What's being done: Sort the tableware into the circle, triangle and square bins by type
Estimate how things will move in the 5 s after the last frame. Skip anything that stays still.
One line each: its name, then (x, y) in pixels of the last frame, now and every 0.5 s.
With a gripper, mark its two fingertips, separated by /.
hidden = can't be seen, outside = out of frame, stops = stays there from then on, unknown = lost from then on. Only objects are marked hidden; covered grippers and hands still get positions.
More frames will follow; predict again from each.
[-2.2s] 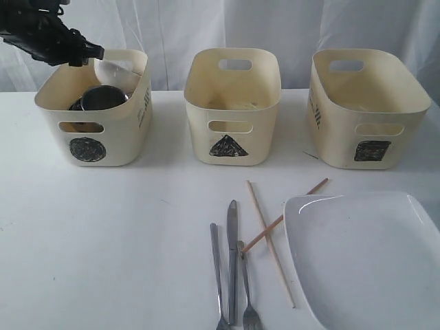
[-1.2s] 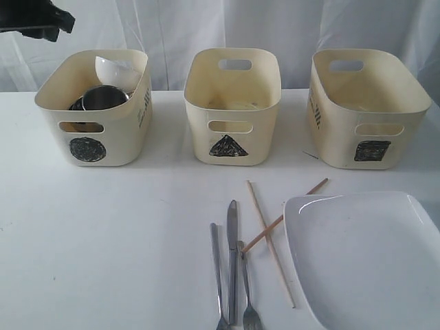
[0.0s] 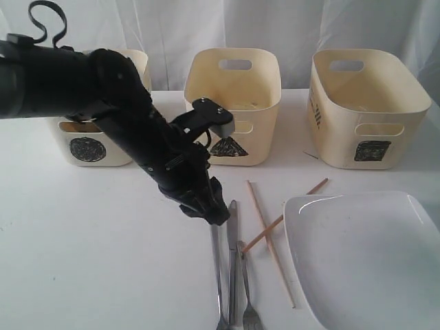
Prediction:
wooden chopstick: (285, 215) (285, 215) (285, 215) (285, 215) (290, 225) (282, 200) (278, 159) (265, 89) (246, 37) (255, 50) (245, 68)
white square plate: (371, 263) (371, 263) (371, 263) (371, 263) (375, 264) (377, 270) (378, 274) stops
robot's left gripper: (212, 201)/(231, 218) (249, 203)/(269, 221) (248, 216)/(270, 237) (253, 227)/(278, 253) (254, 235)/(271, 253) (242, 224)/(247, 229) (233, 175)/(238, 181) (219, 117)/(226, 121) (222, 61)/(230, 63) (226, 81)/(233, 83) (222, 83)/(228, 86)

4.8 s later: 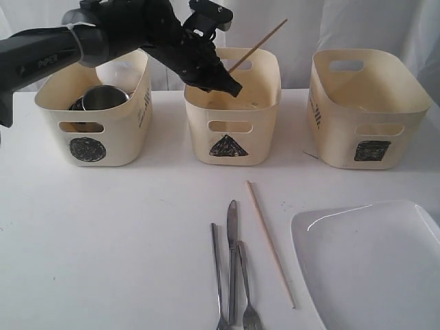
wooden chopstick: (247, 55) (241, 87) (237, 110) (235, 123) hidden hidden hidden hidden hidden hidden (234, 128)
wooden chopstick: (270, 244) (270, 244) (270, 244) (272, 249) (274, 253) stops
cream bin with triangle mark: (232, 107) (232, 107) (232, 110) (231, 118) (231, 122) stops
robot's left gripper: (223, 82)/(229, 85) (222, 76)/(236, 81) (224, 95)/(243, 100) (240, 114)/(252, 118) (229, 69)/(246, 75) (249, 103)/(267, 112) (248, 148)/(265, 159) (251, 159)/(269, 170) (257, 179)/(275, 190) (234, 197)/(253, 207) (199, 220)/(235, 229)

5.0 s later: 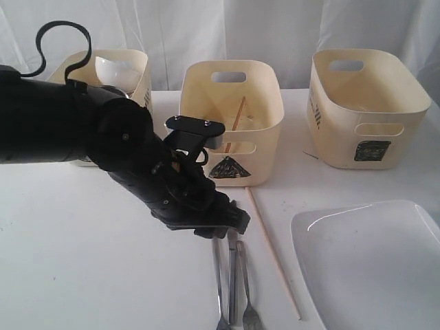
robot's left gripper: (199, 220)/(235, 229) (196, 242)/(233, 246) (196, 250)/(232, 253) (197, 261)/(233, 259) (197, 263)/(233, 261) (168, 279)/(206, 283) (185, 242)/(224, 243) (199, 249)/(238, 251) (199, 258)/(236, 260) (199, 262)/(236, 263) (197, 267)/(235, 269)

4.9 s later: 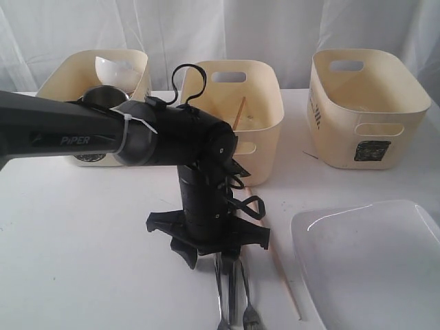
metal spoon: (219, 283) (216, 284) (211, 284) (202, 269) (211, 195) (219, 121) (226, 66) (228, 87) (229, 108) (219, 131) hidden
robot's left gripper: (199, 266)/(236, 268) (191, 274)/(229, 277) (191, 275)/(227, 278) (207, 272)/(217, 273) (197, 177)/(207, 180) (225, 83)/(234, 85) (241, 44)/(250, 46) (241, 63)/(248, 66) (239, 80)/(247, 83) (229, 79)/(249, 85) (228, 138)/(252, 145)

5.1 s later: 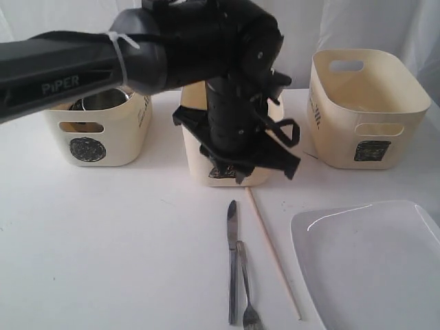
metal table knife: (232, 262) (232, 262) (232, 262) (232, 262) (232, 262) (232, 262) (231, 261) (230, 261) (224, 245) (216, 207) (218, 152)
robot's left gripper: (228, 166)/(251, 174) (226, 222)/(263, 231) (231, 269)/(274, 275) (213, 278)/(254, 284) (220, 282)/(260, 287) (209, 287)/(249, 292) (217, 285)/(256, 289) (228, 286)/(242, 288) (213, 264)/(226, 267) (209, 224)/(222, 227) (205, 176)/(218, 181)

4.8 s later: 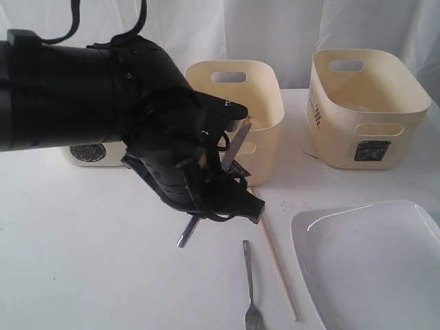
metal table knife: (215, 184) (222, 105) (230, 67) (236, 83) (228, 137) (225, 140) stops
metal fork: (251, 290) (251, 290) (251, 290) (251, 290) (251, 290) (251, 290) (251, 290) (251, 290) (251, 290) (248, 291) (236, 276)
robot's left gripper: (203, 203)/(217, 207) (207, 118)/(219, 122) (226, 73)/(237, 76) (232, 88)/(242, 91) (223, 79)/(250, 86) (220, 139)/(252, 146) (231, 233)/(266, 237) (235, 279)/(283, 282) (234, 292)/(281, 292) (245, 301)/(265, 301) (241, 302)/(251, 303)

